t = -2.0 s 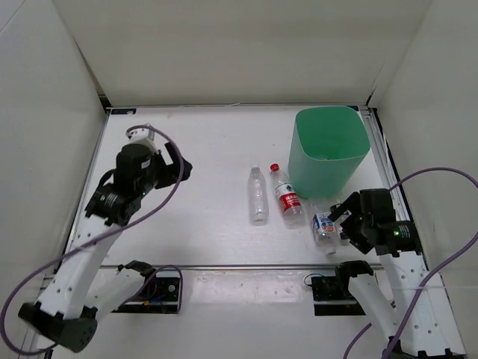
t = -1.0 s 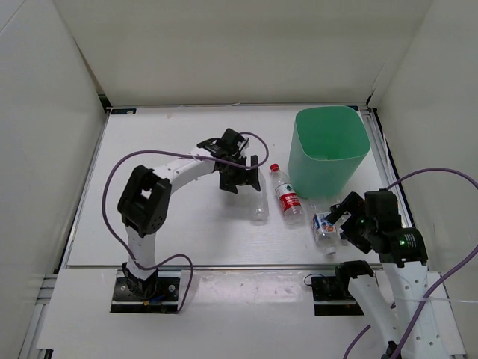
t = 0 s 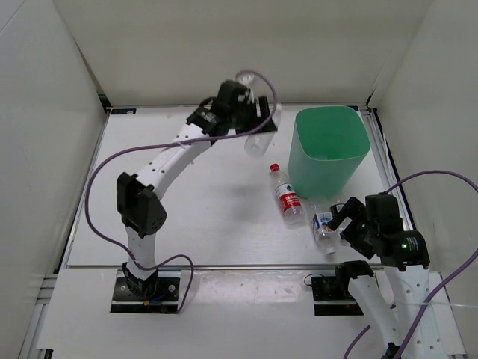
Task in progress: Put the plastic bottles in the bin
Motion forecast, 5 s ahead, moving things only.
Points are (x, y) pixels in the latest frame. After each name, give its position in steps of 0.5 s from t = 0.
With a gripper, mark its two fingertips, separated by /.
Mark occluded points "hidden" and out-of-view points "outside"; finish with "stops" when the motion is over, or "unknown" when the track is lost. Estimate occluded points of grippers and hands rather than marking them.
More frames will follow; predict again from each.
clear unlabeled bottle with white cap: (264, 129) (304, 82) (332, 108) (338, 120) (322, 164) stops
bottle with red label and red cap: (286, 196) (286, 196) (286, 196) (286, 196) (286, 196) (286, 196) (286, 196) (285, 196) (280, 179) (269, 117) (316, 101)
robot's left gripper: (258, 132)/(276, 130) (297, 82)/(314, 82) (326, 104)/(344, 106) (330, 111)/(350, 116) (288, 126)/(311, 129) (256, 168)/(271, 160) (266, 191)/(281, 181) (274, 195)/(289, 185) (269, 197)/(277, 192) (262, 115)/(270, 112) (318, 102)/(331, 105)
robot's right gripper: (328, 224)/(351, 243) (331, 224)/(354, 243) (339, 224)/(362, 243) (341, 225)/(364, 245) (341, 226)/(364, 245) (338, 227)/(361, 246) (337, 228)/(360, 247) (340, 227)/(362, 246) (340, 228)/(362, 247) (335, 231)/(357, 250) (340, 228)/(363, 247)

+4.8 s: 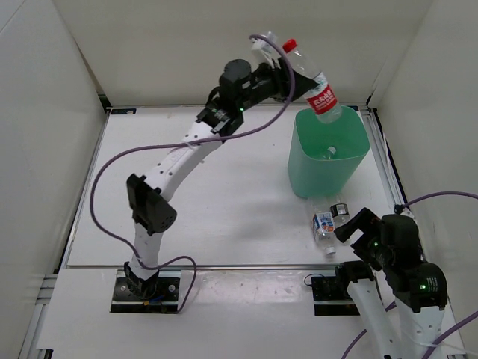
bottle with red label and red cap: (313, 82) (320, 127) (323, 153) (323, 153) (323, 153) (323, 152) (323, 152) hidden (323, 153) stops
bottle with blue label and white cap: (323, 225) (323, 225) (323, 225) (323, 225) (321, 224) (314, 225) (310, 211) (315, 160) (339, 120) hidden (334, 144)
robot's left gripper: (303, 81)/(313, 82) (312, 115)/(333, 119) (255, 118)/(280, 125) (198, 166)/(223, 169) (183, 181)/(210, 183) (176, 183)/(203, 184) (170, 182)/(197, 181) (172, 181)/(199, 180) (173, 182)/(200, 181) (165, 187)/(192, 186) (160, 189)/(187, 187)
robot's right gripper: (337, 230)/(360, 248) (342, 227)/(365, 246) (329, 216)/(353, 234) (312, 216)/(337, 229) (312, 220)/(336, 233) (308, 226)/(326, 235) (302, 223)/(318, 230) (313, 164)/(330, 172) (330, 125)/(348, 135) (328, 134)/(347, 146) (359, 142)/(380, 167)

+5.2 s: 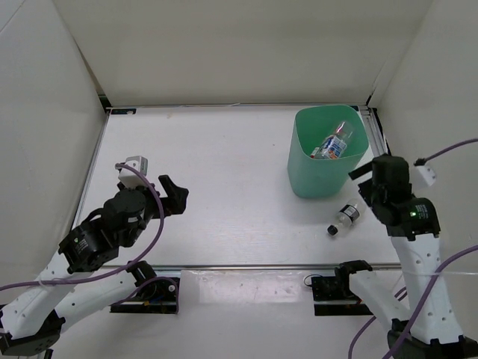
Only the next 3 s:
small bottle with black label and black cap: (347, 215) (347, 215) (347, 215) (347, 217) (339, 222) (328, 201) (325, 143)
robot's left gripper: (160, 192)/(187, 190) (159, 194)/(185, 191) (152, 198)/(179, 194) (152, 199)/(178, 195) (152, 199)/(179, 195) (159, 199)/(185, 195) (163, 198)/(190, 195)
robot's right gripper: (357, 173)/(375, 199) (338, 207)/(353, 232) (347, 206)/(360, 229) (343, 211)/(353, 231) (329, 222)/(336, 237) (334, 172)/(341, 190) (333, 114)/(344, 127)

